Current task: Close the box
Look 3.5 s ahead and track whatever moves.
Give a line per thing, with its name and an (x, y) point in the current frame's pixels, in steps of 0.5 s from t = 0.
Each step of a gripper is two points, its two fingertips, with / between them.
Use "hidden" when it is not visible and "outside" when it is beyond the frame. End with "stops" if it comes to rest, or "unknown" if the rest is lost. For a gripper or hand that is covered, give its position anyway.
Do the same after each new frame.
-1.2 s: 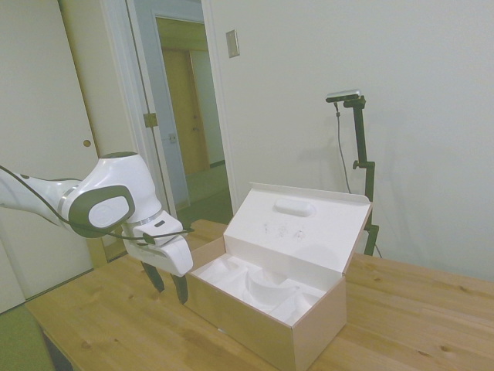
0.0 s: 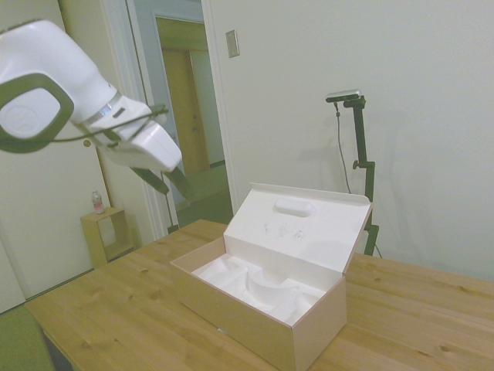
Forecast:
gripper: (192, 202)/(168, 196) (215, 138)/(195, 136) (259, 130)/(239, 129) (276, 137)/(257, 135) (292, 164)/(273, 161) (305, 190)/(287, 186) (305, 205)/(286, 201) (258, 198)/(241, 192)

